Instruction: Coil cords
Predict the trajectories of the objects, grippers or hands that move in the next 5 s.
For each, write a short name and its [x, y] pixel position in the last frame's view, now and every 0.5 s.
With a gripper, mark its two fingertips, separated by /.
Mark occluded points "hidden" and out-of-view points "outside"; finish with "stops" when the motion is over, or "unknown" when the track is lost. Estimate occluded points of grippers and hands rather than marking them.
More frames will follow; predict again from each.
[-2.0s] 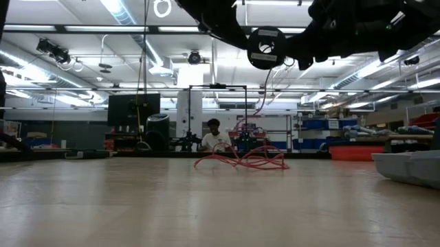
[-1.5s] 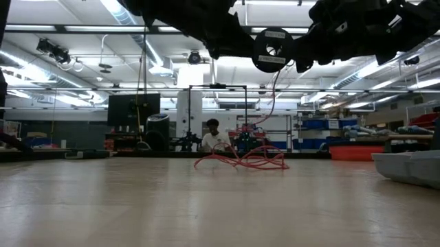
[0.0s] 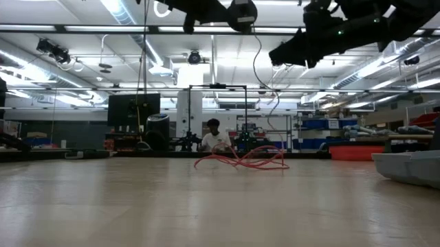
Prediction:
black spool: [243, 14] [244, 8] [247, 3] [247, 2] [248, 1] [250, 3] [249, 12] [249, 22] [258, 34] [259, 37] [256, 45]
robot's left gripper: [234, 19]/[234, 19] [235, 12]/[235, 12] [238, 6]/[238, 6] [239, 4]/[239, 4] [239, 3]/[239, 3] [246, 8]/[246, 8] [241, 19]/[241, 19] [242, 25]/[242, 25] [250, 38]/[250, 38] [251, 38]/[251, 38] [247, 49]/[247, 49]
robot's right gripper: [270, 55]/[272, 58] [267, 68]/[267, 71] [259, 45]/[260, 49] [258, 42]/[259, 46] [258, 40]/[258, 40] [248, 31]/[248, 31] [236, 40]/[236, 40] [237, 42]/[237, 42] [238, 32]/[238, 32] [236, 24]/[236, 24] [240, 20]/[240, 20]

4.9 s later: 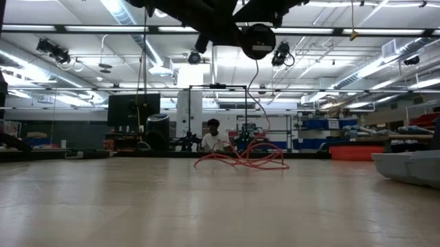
black spool: [258, 42] [249, 54] [249, 50] [251, 46] [248, 52] [256, 36] [254, 26] [248, 20] [240, 21] [236, 24] [235, 24]
robot's left gripper: [250, 44]/[250, 44] [239, 56]/[239, 56] [239, 54]/[239, 54] [244, 45]/[244, 45] [239, 53]/[239, 53] [247, 35]/[247, 35] [253, 20]/[253, 20] [245, 24]/[245, 24] [232, 26]/[232, 26] [228, 29]/[228, 29] [228, 30]/[228, 30]
robot's right gripper: [235, 19]/[235, 19] [252, 25]/[252, 25] [248, 17]/[248, 17] [246, 10]/[246, 10] [255, 19]/[255, 19] [276, 38]/[276, 38] [277, 62]/[277, 62] [298, 91]/[299, 90] [284, 81]/[286, 80] [283, 74]/[282, 70] [273, 80]/[271, 74]

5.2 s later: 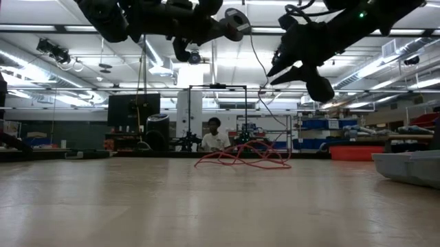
black spool: [235, 25] [236, 23] [239, 15] [240, 13] [240, 14] [237, 19] [234, 24] [234, 35] [235, 40] [238, 41] [236, 45]
robot's left gripper: [228, 31]/[228, 30] [229, 28]/[229, 28] [232, 22]/[232, 22] [232, 20]/[232, 20] [233, 21]/[233, 21] [230, 23]/[230, 23] [227, 35]/[227, 35] [227, 43]/[227, 42] [228, 45]/[228, 45] stops
robot's right gripper: [271, 82]/[268, 75] [271, 54]/[272, 50] [266, 62]/[268, 60] [265, 65]/[266, 64] [253, 63]/[253, 63] [237, 67]/[237, 67] [232, 57]/[232, 57] [231, 48]/[231, 48] [224, 55]/[224, 55] [220, 41]/[220, 41] [212, 45]/[212, 45]

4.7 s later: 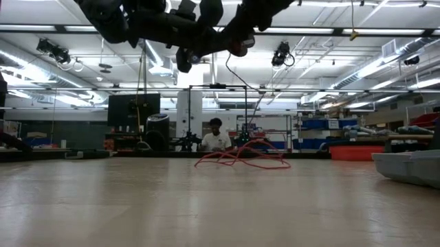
black spool: [240, 42] [235, 46] [237, 45] [240, 43] [240, 38] [240, 37] [241, 35] [240, 36] [240, 35] stops
red cord: [245, 143] [244, 143] [245, 143] [245, 143] [248, 143] [253, 145] stops
robot's right gripper: [219, 38]/[219, 38] [213, 41]/[213, 41] [214, 31]/[214, 31] [215, 35]/[216, 35] [229, 25]/[228, 23] [262, 44]/[255, 37] [286, 84]/[277, 79] [276, 93]/[269, 88] [276, 86]/[271, 81] [281, 76]/[278, 71] [283, 59]/[284, 58]

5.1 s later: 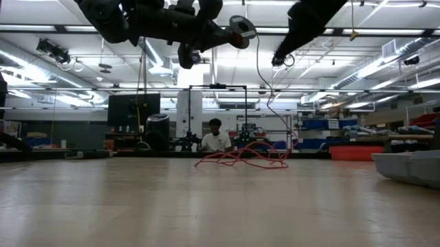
black spool: [241, 32] [243, 16] [243, 15] [242, 13] [242, 11] [242, 11] [242, 11] [242, 11] [241, 15] [239, 29] [239, 34]
robot's left gripper: [233, 36]/[233, 36] [234, 23]/[234, 23] [234, 20]/[234, 20] [234, 20]/[234, 20] [233, 17]/[233, 17] [233, 17]/[233, 17] [233, 17]/[233, 17] [233, 17]/[233, 17] [233, 19]/[233, 19] [231, 38]/[231, 38] [230, 41]/[230, 41]
robot's right gripper: [278, 57]/[279, 56] [263, 62]/[265, 61] [263, 68]/[265, 68] [260, 64]/[262, 64] [256, 60]/[258, 60] [251, 48]/[253, 48] [253, 52]/[253, 52] [254, 55]/[255, 55] [235, 65]/[236, 65] [234, 53]/[234, 53] [220, 67]/[220, 67]

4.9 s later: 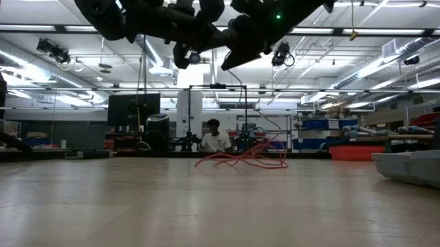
black spool: [240, 34] [237, 36] [231, 22] [239, 15] [239, 18] [237, 21] [241, 9] hidden hidden [234, 0] [253, 21]
robot's left gripper: [231, 40]/[231, 40] [231, 41]/[231, 41] [224, 27]/[224, 27] [231, 20]/[231, 20] [231, 23]/[231, 23] [231, 28]/[231, 28] [231, 36]/[234, 30] [243, 46]/[246, 39] [255, 57]/[259, 50] [261, 64]/[262, 64] [231, 62]/[231, 62]
robot's right gripper: [224, 67]/[224, 67] [223, 63]/[224, 63] [280, 39]/[279, 40] [262, 4]/[261, 8] [248, 8]/[247, 12] [243, 17]/[243, 17] [251, 4]/[251, 4] outside outside outside [263, 10]/[263, 10]

